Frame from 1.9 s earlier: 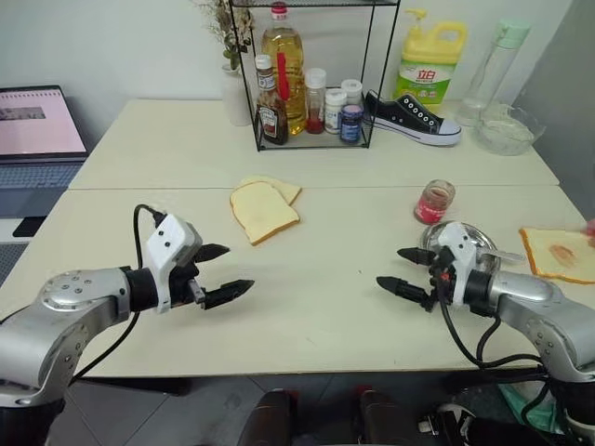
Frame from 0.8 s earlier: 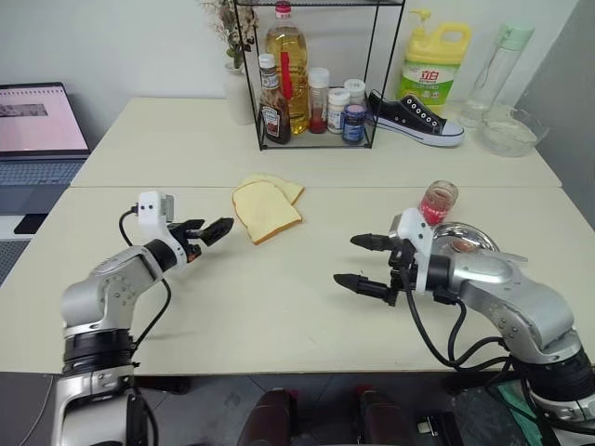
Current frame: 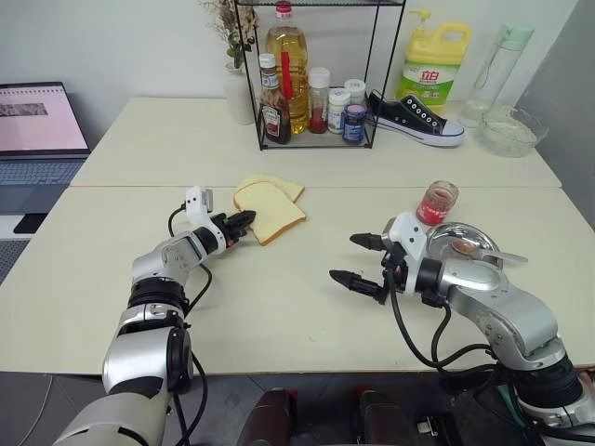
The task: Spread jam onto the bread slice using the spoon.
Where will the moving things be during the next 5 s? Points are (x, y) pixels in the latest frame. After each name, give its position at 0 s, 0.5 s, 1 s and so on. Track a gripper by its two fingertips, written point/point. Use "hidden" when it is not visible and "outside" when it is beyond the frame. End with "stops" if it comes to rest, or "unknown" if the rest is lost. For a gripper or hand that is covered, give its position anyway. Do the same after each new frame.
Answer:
white bread slice: (270, 212) (288, 216) (324, 283) (324, 286) stops
left gripper: (256, 213)/(248, 223) (276, 208)/(272, 212) (310, 275)/(306, 277) (310, 282)/(298, 273) (293, 264)/(273, 237) (356, 272)/(349, 226) (374, 272)/(367, 222) (374, 269)/(365, 221) (374, 267)/(365, 218) stops
right gripper: (329, 272)/(350, 238) (361, 282)/(380, 249) (365, 304)/(384, 268) (367, 306)/(386, 269) (419, 279)/(451, 259) (487, 280)/(495, 286) (507, 249)/(514, 272) (504, 231)/(509, 259) (502, 229)/(506, 251) (501, 230)/(503, 244) (501, 233)/(502, 243)

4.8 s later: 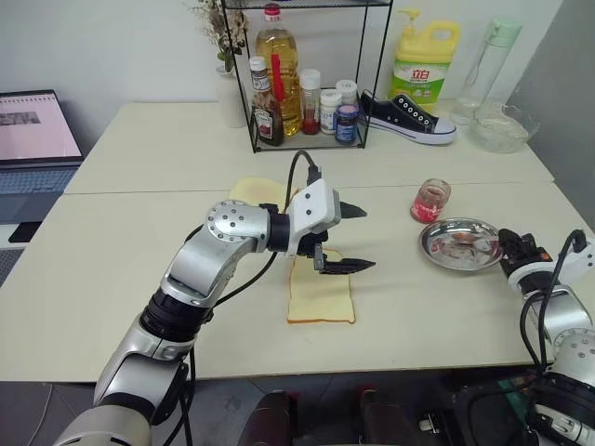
right gripper: (500, 230)/(502, 241) (501, 237)/(502, 248) (502, 244)/(502, 255) (507, 243)/(506, 253) (506, 236)/(507, 245) (503, 230)/(507, 241) (508, 229)/(512, 243) (512, 230)/(517, 253) (506, 224)/(511, 252) (496, 216)/(499, 245) (490, 225)/(493, 241)

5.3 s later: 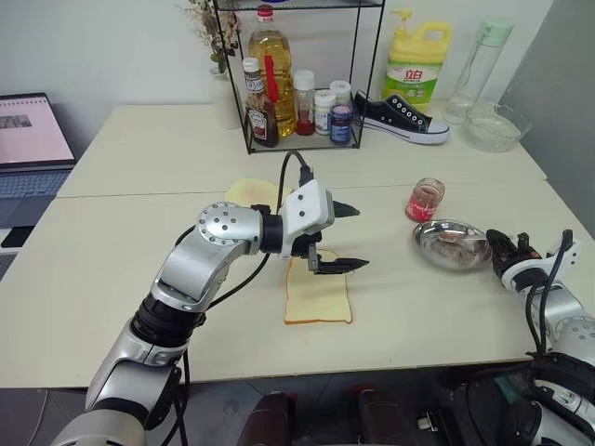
metal spoon: (471, 238) (470, 239) (465, 244) (468, 245) (469, 242) (468, 241) (462, 172) (453, 174) (440, 191) (439, 192) (440, 185)
left gripper: (369, 262)/(361, 213) (369, 262)/(360, 213) (368, 262)/(359, 213) (369, 261)/(360, 213) (368, 261)/(359, 213) (366, 261)/(357, 213) (363, 226)/(348, 178) (370, 220)/(354, 175) (368, 221)/(351, 175) (366, 221)/(349, 174) (363, 225)/(346, 178)
right gripper: (487, 231)/(490, 239) (486, 232)/(487, 240) (478, 236)/(479, 244) (487, 234)/(487, 245) (495, 231)/(496, 242) (492, 224)/(494, 235) (481, 142)/(484, 153) (462, 144)/(467, 156) (437, 164)/(442, 173) (437, 166)/(443, 175) (453, 156)/(456, 166)

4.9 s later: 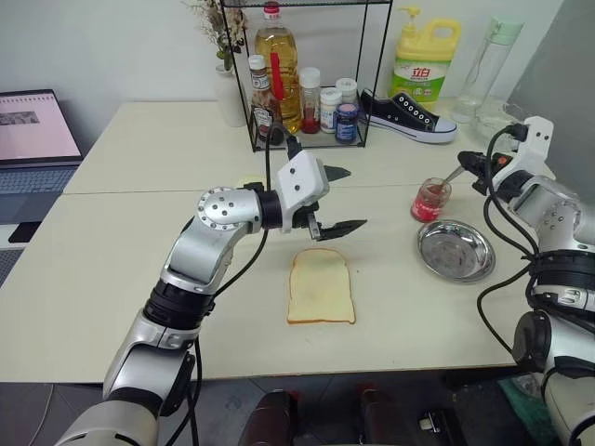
metal spoon: (445, 182) (407, 202) (369, 221) (335, 253) (320, 267) (320, 267) (324, 276) (332, 280) (336, 269) (333, 259) (328, 238)
left gripper: (367, 220)/(351, 173) (335, 254)/(318, 208) (302, 289)/(286, 243) (275, 321)/(259, 276) (278, 323)/(258, 279) (280, 321)/(258, 277) (275, 321)/(255, 277) (273, 321)/(253, 277) (277, 318)/(258, 273) (276, 320)/(258, 276) (272, 310)/(252, 268)
right gripper: (458, 154)/(462, 164) (416, 171)/(420, 180) (375, 188)/(378, 196) (334, 221)/(337, 228) (311, 243)/(311, 250) (309, 252)/(309, 259) (317, 277)/(317, 282) (328, 295)/(328, 299) (335, 286)/(335, 292) (332, 267)/(332, 262) (335, 208)/(337, 212)

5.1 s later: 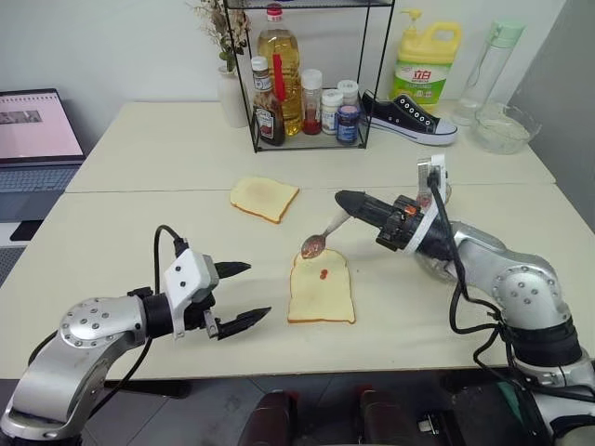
metal spoon: (326, 233) (326, 250) (329, 262) (332, 274) (334, 284) (339, 284) (339, 275) (334, 266) (330, 270) (327, 283) (355, 232)
left gripper: (271, 308)/(251, 266) (271, 307)/(252, 265) (271, 307)/(252, 265) (271, 307)/(252, 265) (271, 307)/(251, 266) (272, 306)/(252, 265) (273, 306)/(255, 264) (273, 308)/(255, 265) (272, 308)/(255, 265) (272, 307)/(255, 264) (279, 271)/(262, 225)
right gripper: (336, 194)/(338, 201) (338, 217)/(343, 224) (342, 232)/(346, 238) (345, 246)/(349, 252) (346, 257)/(350, 263) (351, 255)/(355, 261) (349, 245)/(354, 250) (346, 236)/(350, 242) (340, 240)/(344, 246) (335, 251)/(339, 257) (371, 197)/(375, 203)

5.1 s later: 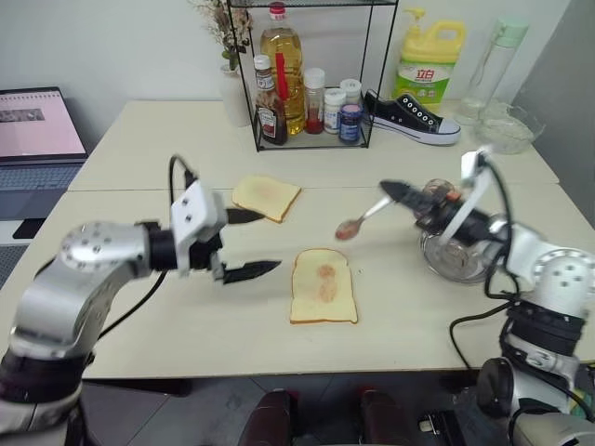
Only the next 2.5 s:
metal spoon: (363, 218) (447, 172) (480, 162) (487, 206) (475, 242) (462, 252)
left gripper: (281, 262)/(264, 216) (347, 229)/(335, 181) (374, 224)/(365, 176) (370, 254)/(365, 206) (382, 267)/(380, 219) (377, 267)/(376, 219)
right gripper: (380, 183)/(384, 190) (476, 139)/(478, 149) (510, 132)/(512, 142) (520, 180)/(523, 190) (508, 222)/(512, 235) (511, 222)/(526, 251)

